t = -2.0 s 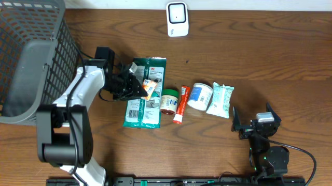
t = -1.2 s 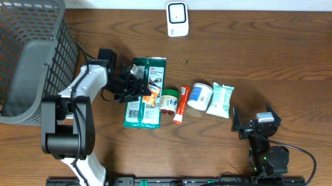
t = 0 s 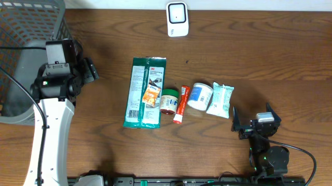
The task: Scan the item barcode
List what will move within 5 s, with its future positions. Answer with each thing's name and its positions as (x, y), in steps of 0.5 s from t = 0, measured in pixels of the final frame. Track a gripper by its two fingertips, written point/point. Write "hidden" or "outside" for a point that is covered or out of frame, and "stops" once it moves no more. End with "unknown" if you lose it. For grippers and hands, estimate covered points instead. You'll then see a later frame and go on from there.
robot's right gripper: (235, 107)/(264, 104) (235, 107)/(264, 104) (235, 107)/(264, 104) (235, 107)/(264, 104) (235, 107)/(264, 104) (235, 107)/(264, 104) (235, 107)/(263, 104) (247, 107)/(280, 105) (247, 89)/(280, 87) (219, 78)/(232, 77) (179, 93)/(206, 92)

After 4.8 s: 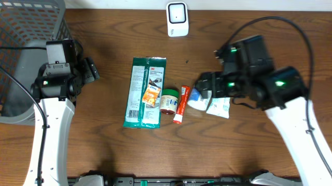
robot's right gripper: (193, 86)/(219, 85) (162, 100)/(183, 97) (150, 91)/(164, 89) (156, 80)/(177, 78) (197, 72)/(223, 78) (193, 83)/(216, 90) (192, 87)/(215, 93) stops

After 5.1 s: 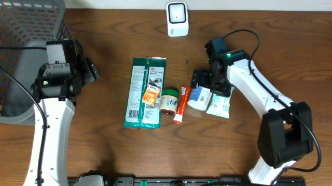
mint green wipes pack: (220, 100) (220, 100) (220, 100) (220, 100) (220, 100) (220, 100) (220, 100) (220, 100) (220, 100) (221, 99) (228, 92)
robot's left gripper: (64, 76)/(89, 67) (64, 76)/(89, 67) (64, 76)/(89, 67) (64, 76)/(89, 67) (64, 76)/(89, 67) (64, 73)/(88, 65) (91, 65)/(104, 61) (98, 69)/(110, 65) (98, 69)/(110, 65) (98, 69)/(110, 65) (113, 63)/(123, 60)
robot's right gripper: (193, 86)/(215, 93) (196, 82)/(218, 92) (193, 83)/(214, 93) (196, 82)/(218, 91) (235, 72)/(258, 83) (233, 85)/(252, 94) (228, 93)/(238, 98) (223, 92)/(233, 95) (220, 92)/(229, 94) (223, 94)/(223, 94) (235, 87)/(235, 87)

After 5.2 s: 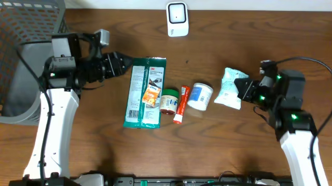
mint green wipes pack: (231, 88) (226, 79) (219, 74) (214, 72) (210, 71) (207, 71) (203, 69) (200, 68) (203, 71) stops
robot's left gripper: (127, 62)/(136, 60) (185, 69)/(192, 75) (198, 77)/(207, 85) (202, 80)/(211, 88) (205, 81)/(212, 88) (205, 82)/(207, 83) (205, 85)/(206, 86) (197, 84)/(197, 84) (198, 86)/(198, 87) stops
robot's right gripper: (236, 80)/(236, 80) (231, 71)/(231, 71) (223, 66)/(223, 66) (218, 64)/(218, 64) (215, 63)/(215, 63) (211, 63)/(213, 64) (209, 64)/(218, 63) (230, 69)/(234, 63) (214, 81)/(212, 68) (208, 77)/(206, 67) (209, 75)/(206, 64)

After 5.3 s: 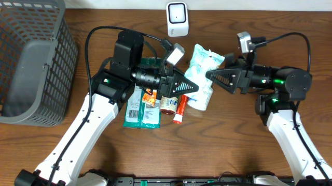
mint green wipes pack: (203, 70) (203, 70) (205, 69) (208, 64) (212, 58) (224, 64) (261, 46) (250, 21) (226, 10) hidden hidden
robot's left gripper: (198, 86)/(198, 87) (198, 86)/(198, 87) (196, 83)/(197, 87) (188, 79)/(195, 88) (156, 59)/(166, 64) (135, 55)/(147, 56) (103, 40)/(117, 35) (55, 29)/(72, 17) (57, 49)/(76, 34) (61, 59)/(80, 44) (61, 59)/(80, 44)
robot's right gripper: (207, 75)/(204, 65) (204, 71)/(203, 68) (204, 69)/(203, 68) (205, 64)/(205, 63) (211, 58)/(211, 57) (226, 55)/(227, 56) (265, 43)/(267, 43) (251, 5)/(253, 5) (221, 3)/(223, 2) outside outside

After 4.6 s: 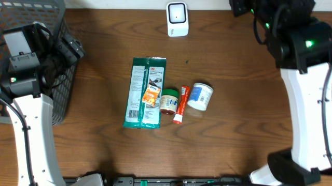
mint green wipes pack: hidden hidden hidden (166, 10) (165, 13) (165, 13) (165, 13) hidden (271, 42) (276, 78) (273, 93)
robot's right gripper: outside outside outside (174, 8)/(174, 7) (169, 13)/(170, 12) (169, 13)/(170, 12) (170, 13)/(170, 12) (188, 7)/(189, 6) (271, 38)/(272, 38) (277, 74)/(279, 74) (265, 81)/(286, 88)

